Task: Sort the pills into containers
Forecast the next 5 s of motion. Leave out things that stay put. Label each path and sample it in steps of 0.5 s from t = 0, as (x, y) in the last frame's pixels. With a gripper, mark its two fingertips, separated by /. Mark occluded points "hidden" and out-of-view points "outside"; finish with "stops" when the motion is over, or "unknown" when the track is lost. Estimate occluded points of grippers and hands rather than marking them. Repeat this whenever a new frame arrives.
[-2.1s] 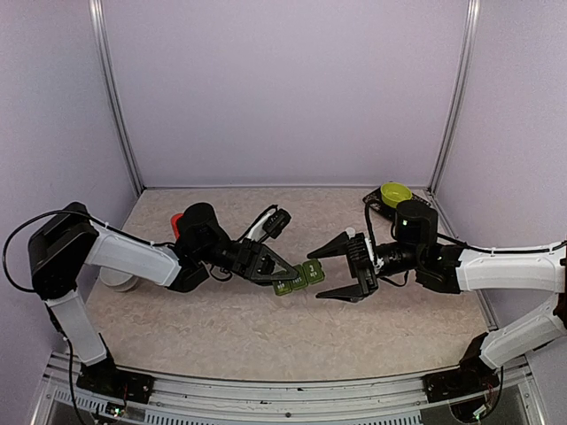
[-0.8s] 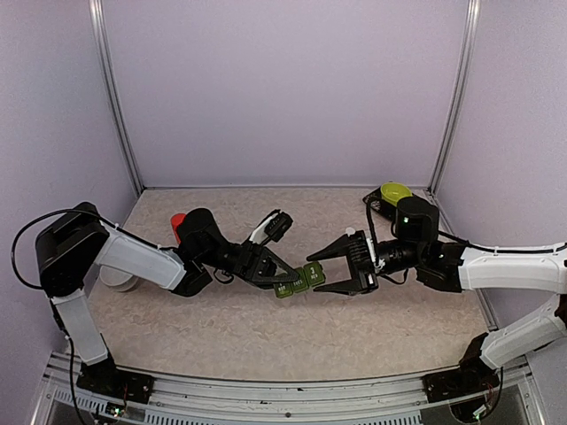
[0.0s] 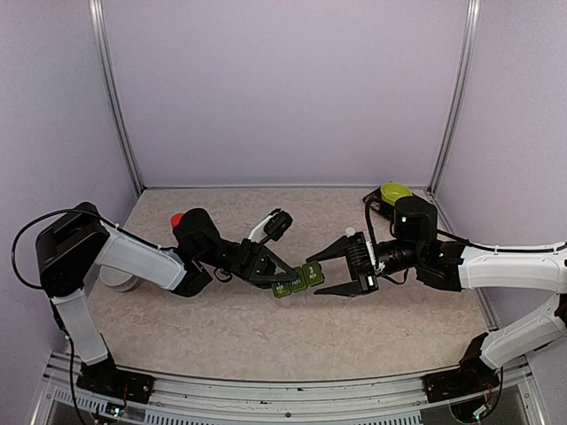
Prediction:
green pill organizer: (298, 279) (298, 279) (296, 280) (294, 280) (294, 280) (296, 279) (296, 280) (296, 282) (297, 285) (299, 290) (297, 291)
robot's left gripper: (299, 280)/(295, 277) (299, 281)/(295, 278) (298, 282)/(294, 279) (296, 284)/(292, 280) (293, 283)/(290, 280) (296, 281)/(294, 278) (295, 281)/(294, 279) (296, 281)/(294, 279) (297, 287)/(296, 284) (298, 293)/(297, 292) (295, 294)/(294, 293)
robot's right gripper: (315, 293)/(307, 263) (314, 292)/(307, 262) (313, 290)/(307, 265) (311, 290)/(306, 268) (308, 286)/(302, 266) (310, 291)/(301, 258) (310, 292)/(305, 244) (306, 285)/(308, 238) (303, 271)/(310, 225) (302, 258)/(315, 215) (302, 265)/(314, 223)

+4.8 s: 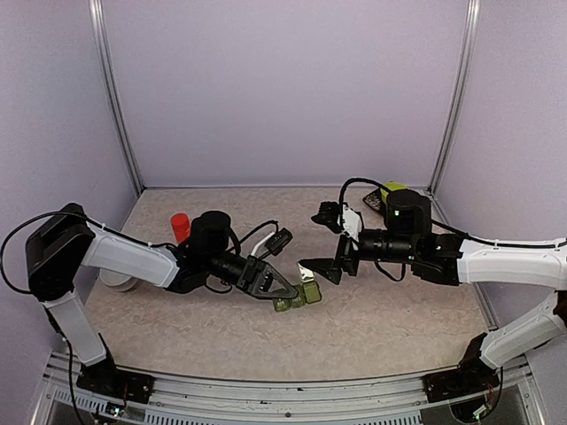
green pill organizer: (298, 292) (295, 288) (293, 282) (291, 276) (291, 276) (291, 278) (291, 279) (293, 275) (296, 271) (296, 261) (294, 253)
robot's left gripper: (296, 296)/(295, 295) (293, 295)/(292, 293) (291, 291)/(290, 290) (287, 279)/(287, 278) (288, 280)/(288, 279) (288, 281)/(287, 280) (287, 282)/(287, 281) (282, 276)/(286, 274) (262, 244)/(271, 245) (235, 234)/(251, 235) (229, 232)/(247, 233)
robot's right gripper: (301, 262)/(314, 220) (302, 269)/(313, 227) (304, 258)/(318, 221) (310, 261)/(320, 244) (302, 275)/(307, 273) (299, 280)/(301, 281) (300, 281)/(301, 283) (302, 280)/(304, 282) (307, 273)/(310, 276) (302, 260)/(306, 263) (296, 253)/(303, 259)

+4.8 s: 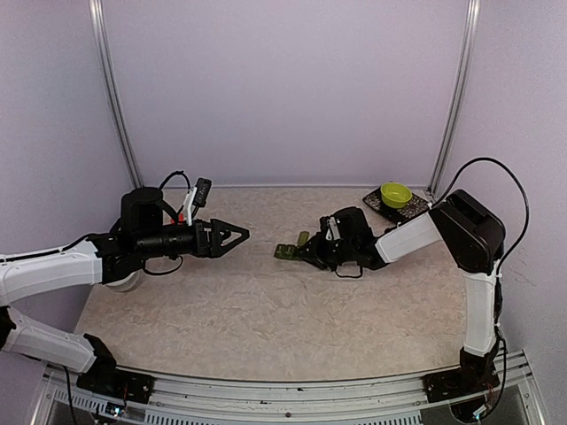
small white pill bottle: hidden hidden hidden (350, 239) (349, 239) (349, 239) (344, 239) (312, 250) (287, 292) (288, 297) (288, 297)
white bottle cap: hidden hidden hidden (350, 232) (349, 232) (349, 232) (344, 232) (312, 242) (287, 284) (288, 292) (288, 292)
robot's left gripper: (230, 232)/(247, 233) (230, 233)/(248, 235) (229, 231)/(248, 231) (228, 225)/(241, 219) (204, 195)/(228, 193) (201, 201)/(229, 200) (198, 200)/(227, 198) (195, 205)/(225, 206) (188, 207)/(217, 209) (183, 214)/(214, 217) (182, 211)/(213, 215)
robot's right gripper: (297, 253)/(302, 257) (297, 257)/(307, 265) (301, 257)/(318, 263) (341, 243)/(368, 240) (350, 247)/(373, 240) (337, 241)/(355, 235) (343, 240)/(351, 237) (302, 251)/(310, 244) (282, 301)/(288, 292) (280, 307)/(290, 290) (284, 292)/(304, 260)

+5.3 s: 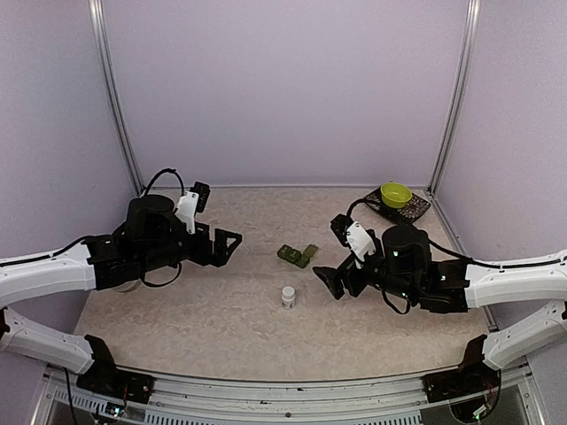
small white pill bottle: (288, 297) (288, 297) (288, 297) (288, 297) (288, 297) (290, 293) (300, 276) (305, 281) (312, 276) (315, 274) (316, 274)
white bottle cap: (288, 292) (288, 292) (288, 292) hidden hidden (289, 285) (295, 268) (295, 273) (300, 268) (303, 265) (304, 266)
robot's left gripper: (209, 229)/(240, 238) (262, 248)/(292, 264) (274, 270)/(297, 285) (277, 283)/(295, 296) (283, 290)/(292, 297) (286, 288)/(294, 294) (297, 256)/(302, 265) (300, 274)/(297, 288) (305, 262)/(303, 277) (308, 262)/(306, 277) (309, 264)/(307, 279)
robot's right gripper: (314, 270)/(343, 241) (335, 259)/(369, 236) (338, 261)/(372, 238) (338, 264)/(371, 242) (338, 266)/(371, 244) (332, 274)/(362, 249) (319, 292)/(329, 257) (328, 292)/(316, 267) (330, 287)/(309, 269) (322, 284)/(305, 272) (317, 284)/(303, 275)

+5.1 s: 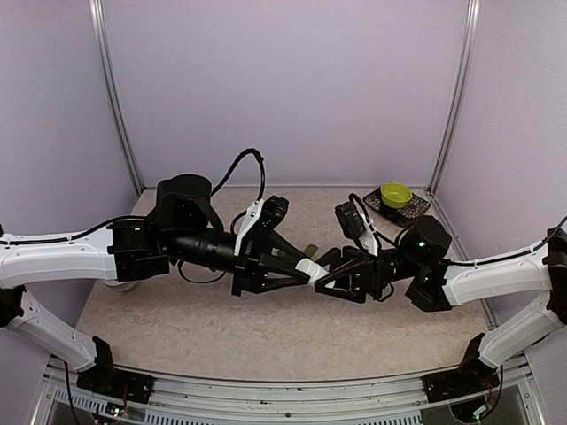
small white pill bottle: (316, 274) (316, 274) (318, 272) (321, 260) (323, 247) (315, 253) (310, 249) (310, 246) (318, 238) (324, 234) (328, 231)
white bottle cap: (305, 267) (304, 267) (306, 265) (311, 252) (314, 239) (306, 243) (302, 240) (303, 236) (312, 228) (318, 223) (322, 220)
robot's left gripper: (309, 263)/(308, 278) (309, 263)/(308, 278) (309, 264)/(308, 278) (313, 253)/(316, 261) (304, 245)/(318, 267) (314, 222)/(322, 248) (320, 223)/(323, 252) (321, 224)/(324, 253) (319, 221)/(324, 251) (315, 222)/(319, 253) (304, 218)/(311, 245)
robot's right gripper: (315, 287)/(302, 277) (315, 287)/(302, 276) (314, 286)/(305, 279) (314, 270)/(313, 259) (317, 256)/(318, 245) (305, 264)/(305, 253) (302, 256)/(303, 247) (300, 252)/(303, 244) (311, 242)/(314, 235) (317, 238)/(321, 230) (321, 238)/(325, 229)

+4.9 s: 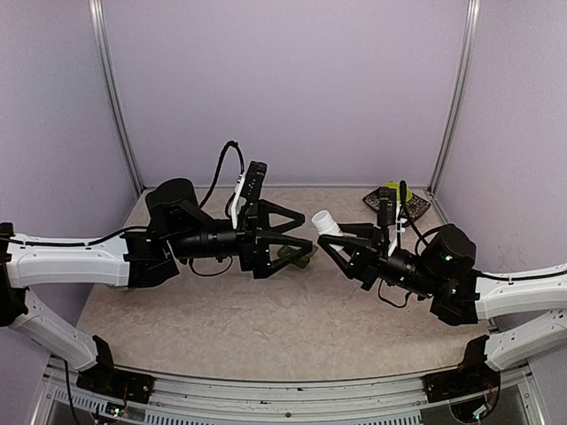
small white pill bottle: (329, 230) (326, 236) (324, 242) (323, 244) (323, 245) (323, 245) (326, 251) (338, 251) (347, 246) (346, 249) (340, 251)
white bottle cap: (322, 220) (318, 226) (314, 232) (314, 233) (314, 234) (314, 234) (312, 225) (280, 228) (253, 259) hidden hidden
robot's left gripper: (304, 219)/(311, 246) (313, 221)/(319, 243) (314, 224)/(320, 245) (312, 222)/(319, 242) (313, 225)/(317, 239) (315, 228)/(317, 237) (311, 222)/(314, 228) (278, 222)/(284, 226) (251, 254)/(259, 257) (239, 275)/(248, 278) (230, 272)/(254, 279)
robot's right gripper: (321, 237)/(325, 228) (319, 246)/(322, 235) (315, 251)/(318, 241) (315, 251)/(318, 241) (315, 253)/(318, 242) (314, 253)/(317, 243) (316, 256)/(319, 246) (327, 257)/(333, 246) (336, 248)/(343, 239) (335, 252)/(341, 244) (331, 255)/(336, 247)

